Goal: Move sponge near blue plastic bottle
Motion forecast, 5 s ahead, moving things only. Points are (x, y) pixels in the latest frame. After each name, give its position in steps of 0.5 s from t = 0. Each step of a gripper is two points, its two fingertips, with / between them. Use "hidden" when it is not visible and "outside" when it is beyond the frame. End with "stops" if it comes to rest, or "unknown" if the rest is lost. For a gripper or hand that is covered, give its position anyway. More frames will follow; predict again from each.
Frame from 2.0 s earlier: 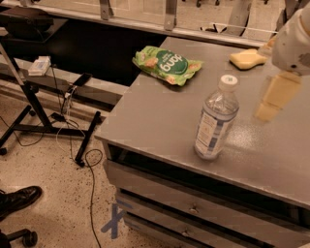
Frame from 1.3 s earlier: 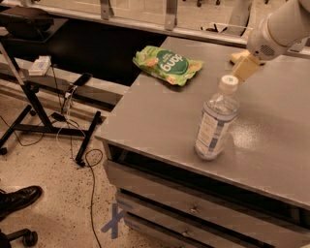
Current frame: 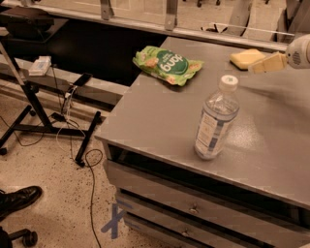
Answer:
yellow sponge: (247, 59) (247, 59) (247, 59) (247, 59) (247, 59) (247, 59) (245, 59) (250, 60) (260, 63) (274, 68) (277, 71)
robot gripper: (249, 70)/(251, 65) (248, 71)/(250, 66) (240, 72)/(242, 66) (229, 71)/(233, 64) (225, 69)/(232, 60) (225, 67)/(232, 56) (232, 65)/(233, 56) (238, 65)/(239, 57) (250, 68)/(252, 60) (266, 73)/(269, 64) (271, 76)/(274, 66)

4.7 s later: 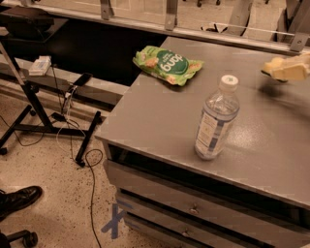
yellow sponge: (278, 69) (276, 72) (275, 74) (278, 82) (290, 101) (298, 122) (292, 140) (281, 143) (270, 146) (260, 146) (252, 147)
robot gripper: (272, 75)/(274, 65) (271, 77)/(274, 67) (270, 80)/(274, 69) (274, 89)/(279, 77) (291, 112)/(294, 96) (303, 136)/(303, 118) (301, 155)/(298, 136) (290, 158)/(287, 139) (280, 161)/(276, 141) (270, 162)/(265, 142) (263, 162)/(258, 142)

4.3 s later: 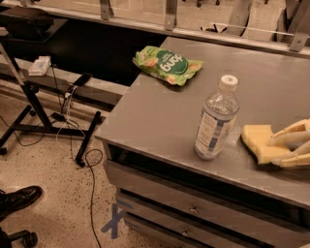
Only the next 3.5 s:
yellow sponge: (263, 146) (255, 147) (251, 146) (249, 145) stops
robot gripper: (273, 162)/(268, 142) (265, 162)/(261, 142) (262, 162)/(256, 140) (260, 163)/(253, 136) (258, 163)/(250, 133) (267, 152)/(264, 105) (276, 142)/(278, 77) (282, 135)/(287, 58)

